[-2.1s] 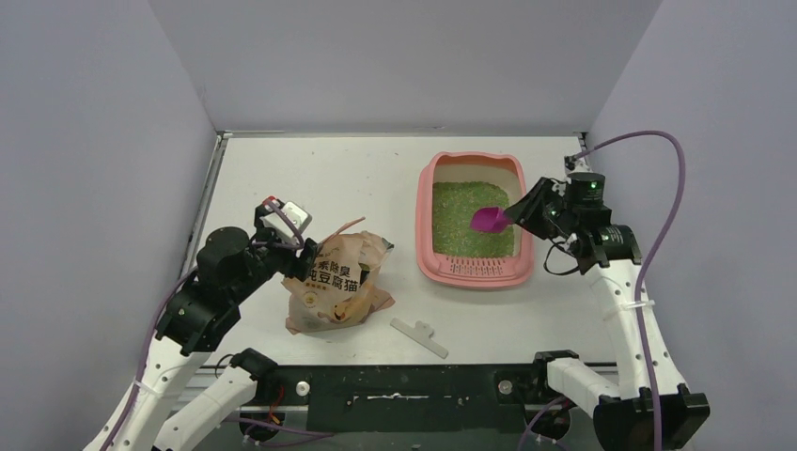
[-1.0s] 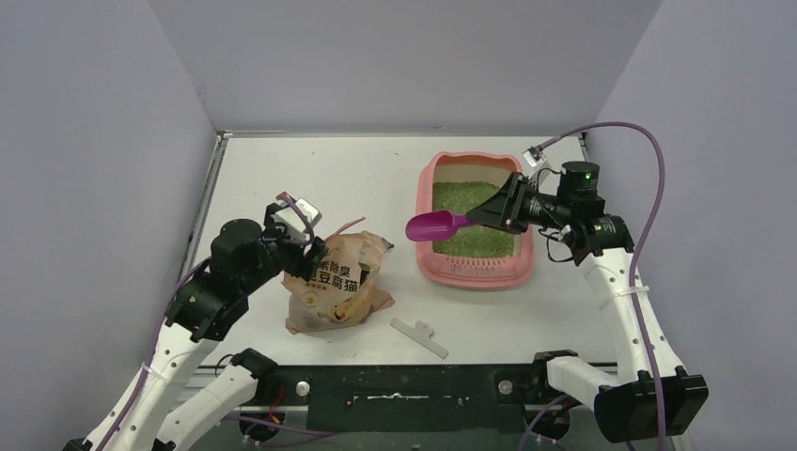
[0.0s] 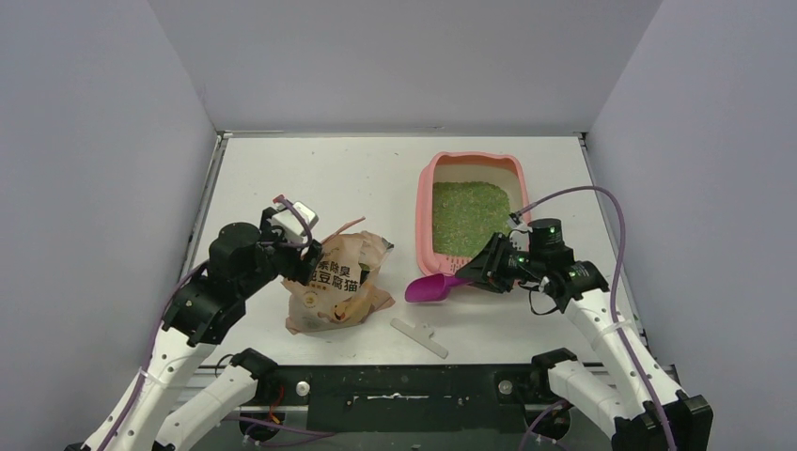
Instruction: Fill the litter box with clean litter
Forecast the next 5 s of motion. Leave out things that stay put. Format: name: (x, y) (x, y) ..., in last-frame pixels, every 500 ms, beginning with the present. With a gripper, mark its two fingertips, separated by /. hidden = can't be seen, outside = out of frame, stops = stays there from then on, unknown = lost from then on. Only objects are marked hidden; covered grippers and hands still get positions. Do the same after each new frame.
purple scoop: (445, 285) (454, 303) (458, 308) (465, 304) (468, 302) (469, 306) stops
robot's left gripper: (298, 232)/(323, 251) (299, 233)/(324, 251) (300, 233)/(326, 251) (290, 231)/(318, 247) (280, 235)/(310, 249) (277, 255)/(310, 266) (285, 264)/(310, 269) (295, 265)/(309, 266) stops
robot's right gripper: (457, 275)/(463, 279) (467, 296)/(472, 301) (472, 296)/(483, 311) (486, 281)/(514, 304) (490, 219)/(511, 237) (400, 244)/(418, 226) (382, 274)/(388, 248) (367, 259)/(367, 243) (374, 251)/(368, 233) (381, 251)/(389, 218) (384, 272)/(386, 238)

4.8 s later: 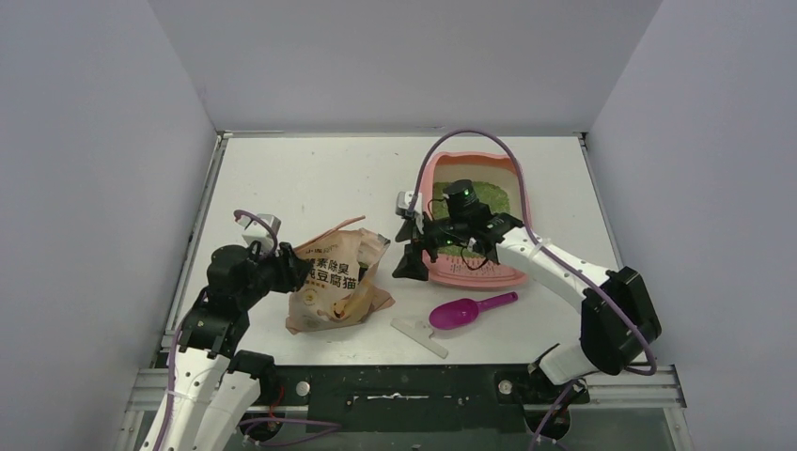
tan printed litter bag: (339, 280) (348, 278) (356, 275) (364, 273) (365, 276) stops
robot's left gripper: (298, 261)/(311, 262) (305, 263)/(309, 263) (305, 262)/(307, 262) (319, 257)/(321, 257) (328, 261)/(329, 262) (329, 262)/(330, 263) (325, 261)/(328, 264) (326, 253)/(345, 263) (339, 261)/(340, 262) stops
robot's right gripper: (392, 274)/(395, 239) (373, 270)/(373, 246) (381, 260)/(381, 257) (415, 261)/(415, 258) (411, 275)/(415, 239) (374, 273)/(380, 232) (366, 260)/(367, 256) (367, 260)/(367, 257) (367, 251)/(371, 239) (372, 276)/(375, 242) (378, 282)/(377, 258)

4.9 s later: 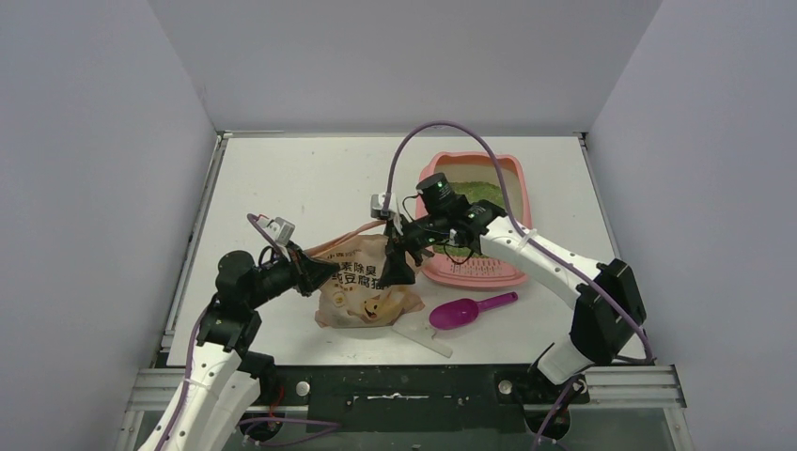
robot's left gripper: (338, 264)/(339, 265) (332, 262)/(339, 265) (330, 259)/(339, 263) (325, 261)/(326, 261) (320, 258)/(330, 262) (344, 253)/(350, 258) (340, 259)/(341, 260) (340, 262)/(340, 263) (333, 262)/(337, 263) stops
robot's right gripper: (378, 283)/(377, 254) (379, 270)/(379, 267) (378, 265)/(378, 264) (379, 264)/(380, 264) (380, 259)/(381, 259) (380, 259)/(381, 259) (379, 259)/(382, 259) (360, 244)/(363, 244) (371, 245)/(377, 247) (394, 242)/(406, 234) (406, 252)/(419, 240)

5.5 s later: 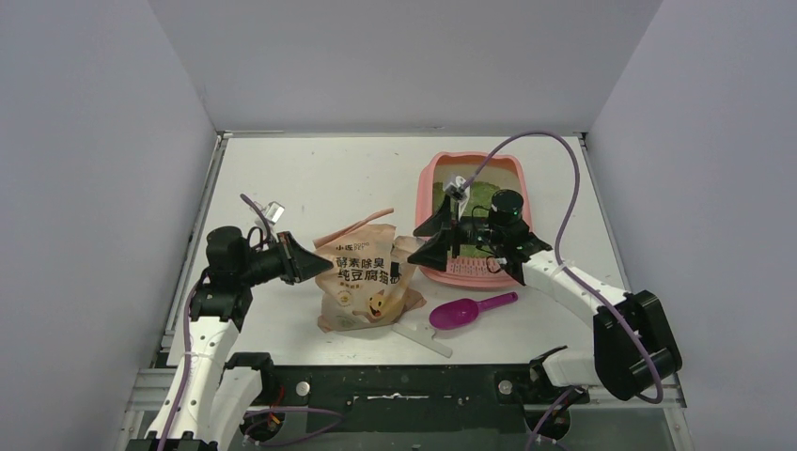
tan printed litter bag: (369, 275) (369, 276) (369, 276) (369, 276) (371, 275) (375, 272) (381, 269) (385, 267) stops
robot's left gripper: (331, 262)/(332, 262) (331, 263)/(332, 263) (331, 263)/(332, 263) (325, 259)/(326, 259) (322, 256)/(332, 256) (345, 257)/(347, 257) (340, 254)/(341, 254) (321, 247)/(337, 252) (368, 231)/(381, 269) (387, 233)/(386, 275) (382, 245)/(379, 286)
robot's right gripper: (408, 258)/(413, 232) (409, 269)/(414, 239) (406, 265)/(413, 239) (394, 253)/(396, 247) (404, 254)/(404, 253) (414, 248)/(415, 247) (431, 246)/(431, 246) (433, 248)/(433, 249) (432, 248)/(433, 248) (432, 249)/(433, 249) (421, 251)/(427, 251)

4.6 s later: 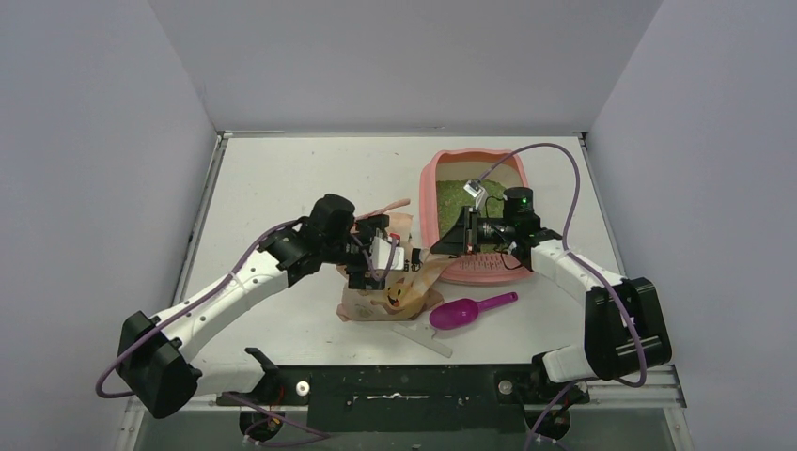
tan printed litter bag: (387, 268) (388, 269) (389, 271) (389, 272) (386, 273) (384, 275) stops
robot's left gripper: (387, 237)/(384, 278) (381, 246)/(378, 286) (380, 246)/(378, 286) (380, 247)/(378, 287) (377, 248)/(376, 287) (365, 249)/(365, 279) (367, 261)/(367, 270) (365, 266)/(365, 273) (366, 267)/(366, 272) (355, 265)/(355, 274) (352, 269)/(352, 271)
robot's right gripper: (432, 249)/(432, 249) (415, 251)/(421, 249) (407, 252)/(416, 251) (392, 260)/(396, 262) (391, 263)/(392, 263) (367, 248)/(367, 250) (375, 257)/(376, 258) (389, 266)/(395, 268) (415, 260)/(416, 260) (414, 262)/(421, 261) (426, 257)/(441, 235)

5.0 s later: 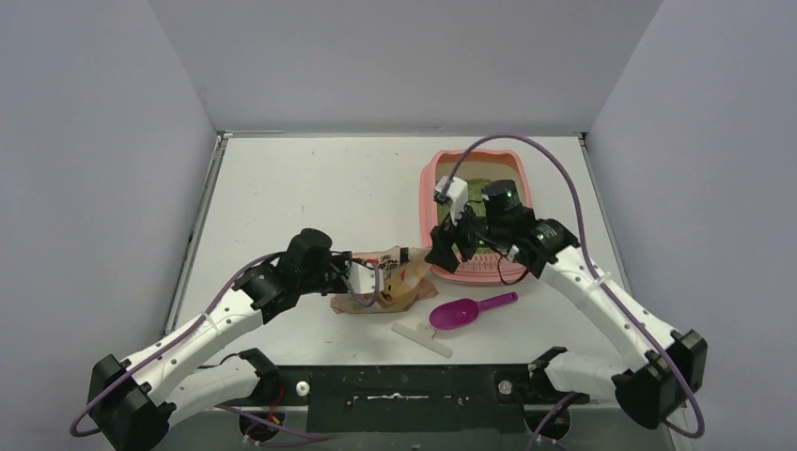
robot's left gripper: (352, 268)/(352, 271) (351, 271)/(351, 274) (350, 272)/(350, 274) (343, 264)/(344, 266) (357, 257)/(360, 278) (369, 264)/(370, 266) (364, 265)/(364, 267) (361, 264)/(362, 266) (360, 257)/(362, 278) (370, 260)/(370, 277) (361, 267)/(362, 269)
robot's right gripper: (426, 257)/(441, 235) (411, 276)/(411, 253) (411, 259)/(410, 256) (419, 263)/(418, 260) (419, 266)/(419, 263) (417, 272)/(415, 253) (396, 272)/(393, 248) (395, 267)/(394, 250) (395, 268)/(395, 264) (393, 270)/(392, 267) (391, 271)/(396, 240)

